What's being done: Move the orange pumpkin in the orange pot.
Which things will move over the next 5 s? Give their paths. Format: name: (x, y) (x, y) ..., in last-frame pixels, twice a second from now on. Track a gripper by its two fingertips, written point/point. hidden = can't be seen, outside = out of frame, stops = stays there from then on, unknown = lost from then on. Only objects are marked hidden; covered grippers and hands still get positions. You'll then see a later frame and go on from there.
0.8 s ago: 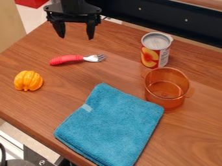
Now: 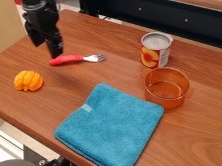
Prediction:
orange toy pumpkin: (28, 81) (28, 81) (28, 81) (28, 81) (43, 75) (60, 69) (78, 62) (108, 61) (146, 64) (158, 73) (166, 79)
black robot gripper: (37, 46)/(55, 58) (21, 54)/(23, 70) (24, 64)/(23, 80) (27, 73)/(23, 90) (39, 70)/(41, 86) (53, 65)/(64, 79) (68, 60)/(87, 72) (95, 60)/(120, 72) (130, 64)/(158, 75) (144, 74)/(171, 83) (152, 80)/(179, 89)

